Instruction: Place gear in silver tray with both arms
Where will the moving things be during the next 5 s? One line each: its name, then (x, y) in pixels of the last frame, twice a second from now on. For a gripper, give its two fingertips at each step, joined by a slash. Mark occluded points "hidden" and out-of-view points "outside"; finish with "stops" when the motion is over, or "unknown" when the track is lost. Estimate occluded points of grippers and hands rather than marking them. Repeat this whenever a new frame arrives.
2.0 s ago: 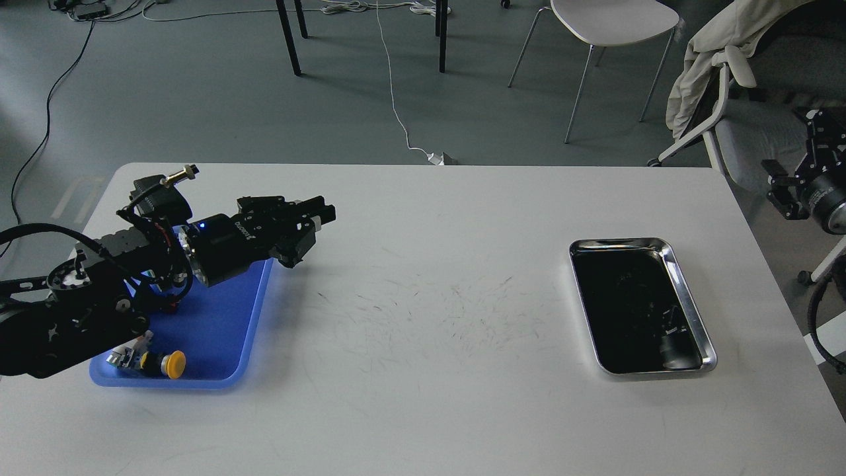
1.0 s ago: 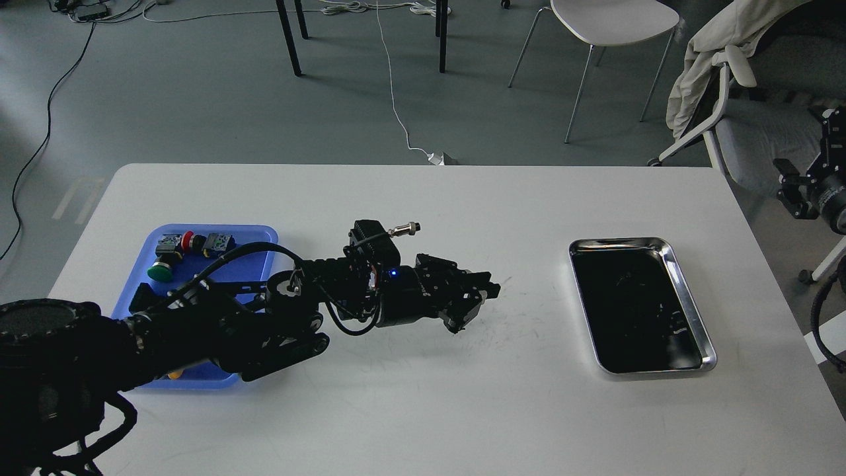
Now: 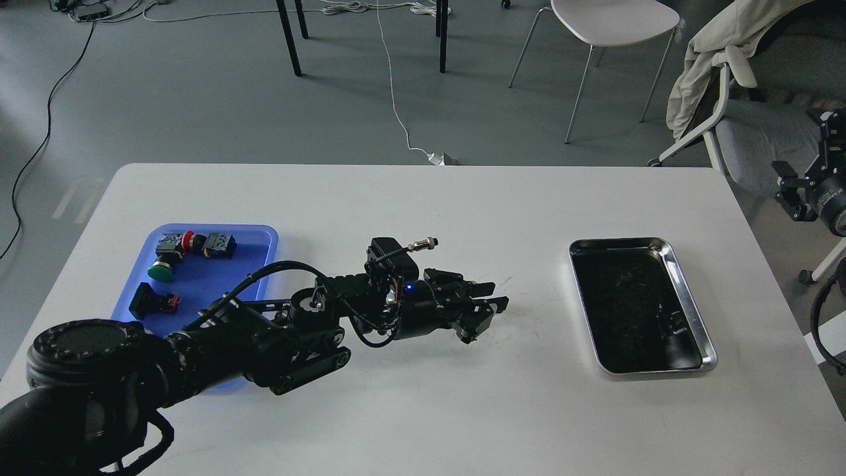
robot's left gripper: (507, 304)/(493, 290) (467, 223)/(442, 215) (324, 87)/(296, 108) (212, 59)/(211, 103) (173, 79)/(195, 129) (138, 63)/(174, 113) (133, 58)/(171, 108) (110, 49)/(154, 99) (95, 47)/(143, 96) stops
robot's right gripper: (812, 111)/(779, 159) (816, 102)/(783, 151) (790, 88)/(761, 139) (680, 86)/(685, 132) (613, 106)/(641, 135) (549, 197)/(588, 186) (514, 266)/(543, 234) (513, 303)/(532, 270) (505, 312)/(524, 279) (493, 322)/(507, 295) (498, 327)/(508, 308)

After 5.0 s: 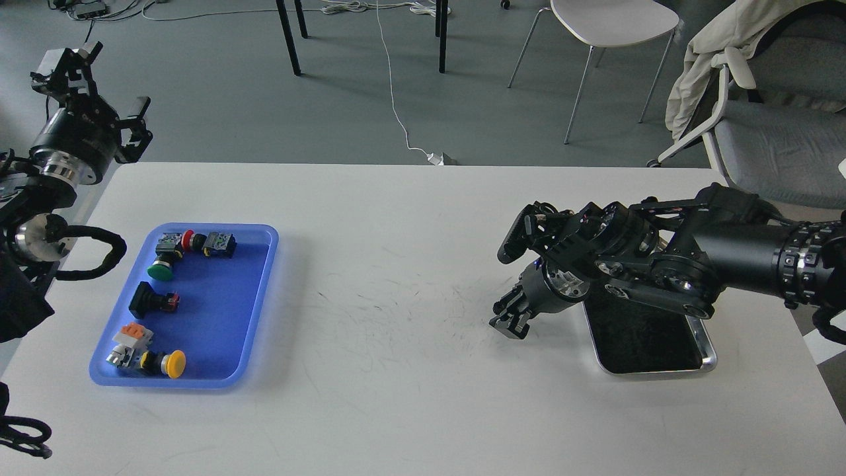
small black gear: (500, 308) (500, 309) (501, 307) (560, 306) (620, 305) (653, 314) (656, 323) stops
robot's left gripper: (92, 49)/(140, 99) (91, 50)/(139, 99) (90, 50)/(138, 99) (97, 60)/(143, 109) (106, 65)/(151, 113) (99, 64)/(144, 112) (100, 65)/(145, 113) (99, 64)/(145, 113) (96, 64)/(142, 112) (98, 78)/(143, 125) (76, 92)/(121, 138)
robot's right gripper: (499, 326)/(508, 308) (503, 319)/(508, 309) (506, 311)/(507, 309) (543, 263)/(544, 262) (646, 277)/(647, 276) (656, 318)/(657, 317) (659, 322)/(662, 320) (651, 320)/(660, 310) (638, 315)/(660, 293) (612, 187)/(646, 184) (714, 60)/(728, 99)

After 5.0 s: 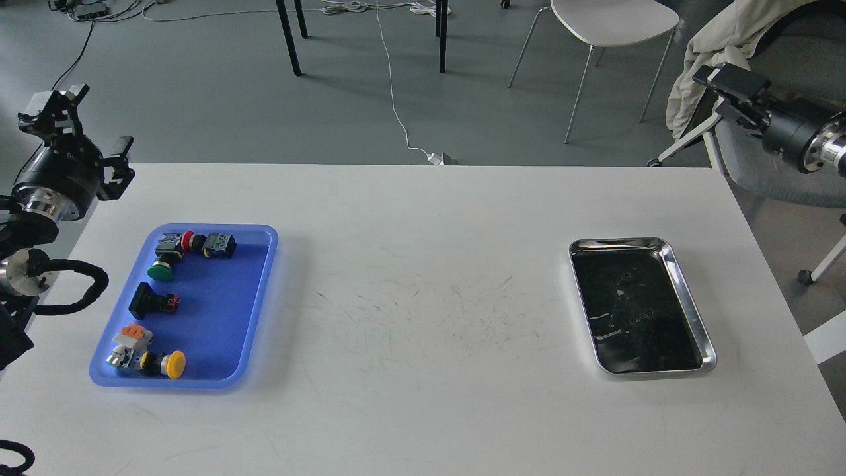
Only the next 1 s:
robot's left gripper: (76, 92)/(122, 138) (73, 97)/(125, 139) (95, 80)/(150, 121)
robot's right gripper: (709, 64)/(726, 100) (789, 43)/(761, 98) (752, 75)/(718, 128)

